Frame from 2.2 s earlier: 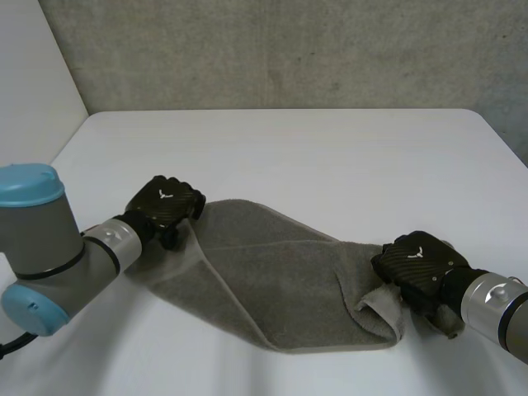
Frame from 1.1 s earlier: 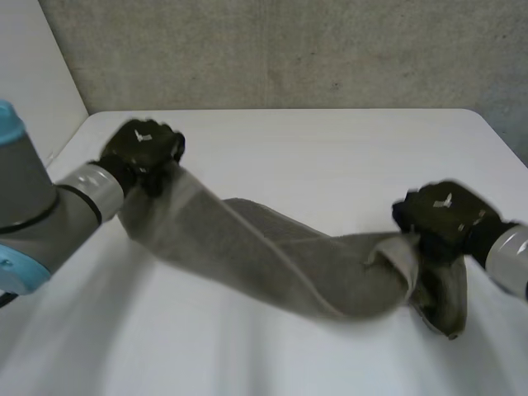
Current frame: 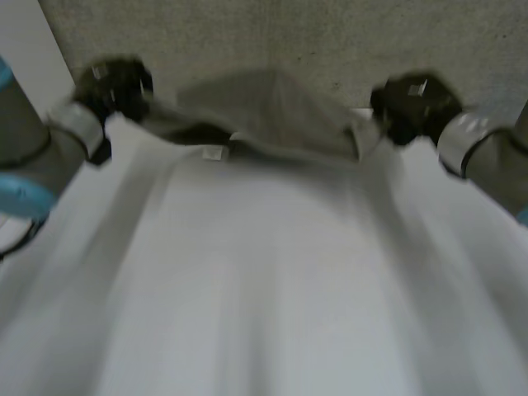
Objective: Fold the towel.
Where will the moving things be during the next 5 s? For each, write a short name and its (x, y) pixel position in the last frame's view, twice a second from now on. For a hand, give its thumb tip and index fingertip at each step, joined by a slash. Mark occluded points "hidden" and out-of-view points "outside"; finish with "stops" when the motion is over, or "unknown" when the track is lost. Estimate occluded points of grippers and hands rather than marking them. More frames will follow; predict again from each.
gray towel: (262, 118) (285, 200) (285, 200) (285, 200) (284, 208) (282, 216) (276, 210) (261, 155) (258, 112) (273, 179) (288, 209)
left robot hand: (139, 117)/(149, 97) (134, 232)/(149, 207) (134, 232)/(148, 207) (133, 232)/(147, 206) (119, 219)/(132, 192) (105, 205)/(118, 177) (96, 177)/(109, 151) (94, 134)/(107, 111) outside (110, 165)/(122, 141) (101, 176)/(115, 149)
right robot hand: (398, 140)/(378, 118) (415, 257)/(390, 235) (393, 268)/(368, 246) (370, 280)/(346, 257) (411, 264)/(387, 238) (451, 247)/(428, 219) (467, 207)/(441, 182) (464, 179)/(438, 158) outside (456, 175)/(437, 149) (490, 188)/(469, 161)

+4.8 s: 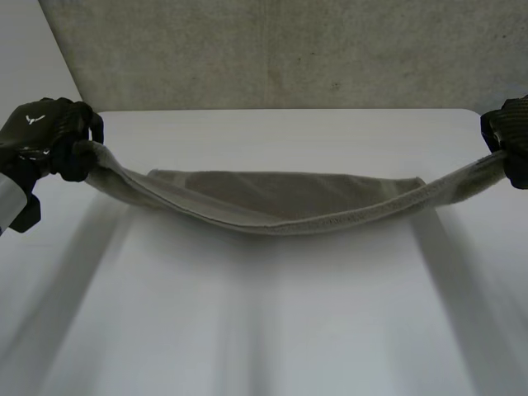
gray towel: (287, 203) (289, 217) (287, 210) (286, 211) (285, 212) (329, 219) (303, 220) (277, 221) (278, 221) (274, 221) (271, 221)
left robot hand: (81, 174)/(98, 144) (131, 178)/(141, 155) (162, 184)/(164, 141) (158, 209)/(163, 146) (154, 233)/(161, 152) (154, 234)/(160, 150) (156, 235)/(163, 151) (167, 237)/(179, 158) (224, 248)/(262, 192) (207, 244)/(235, 198) (189, 239)/(208, 205)
right robot hand: (517, 183)/(494, 153) (448, 195)/(431, 174) (424, 186)/(412, 137) (431, 219)/(415, 176) (438, 253)/(417, 215) (494, 192)/(482, 155) (343, 159)/(315, 115) (293, 225)/(254, 163) (368, 267)/(337, 206) (368, 273)/(337, 210) (368, 278)/(337, 215)

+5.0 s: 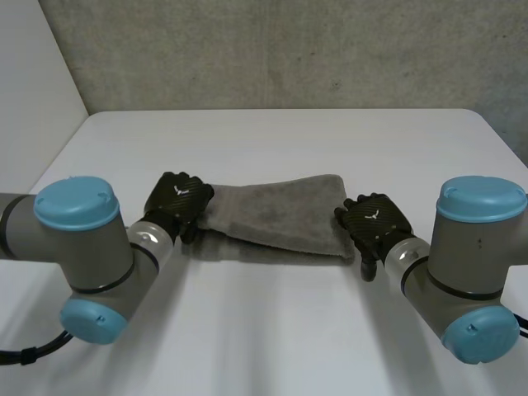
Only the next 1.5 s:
gray towel: (271, 221) (269, 221) (274, 223) (281, 225)
left robot hand: (189, 239)/(208, 205) (190, 262)/(219, 210) (189, 260)/(218, 204) (189, 255)/(217, 197)
right robot hand: (368, 278)/(337, 215) (357, 271)/(333, 218) (359, 269)/(339, 227) (370, 266)/(351, 232)

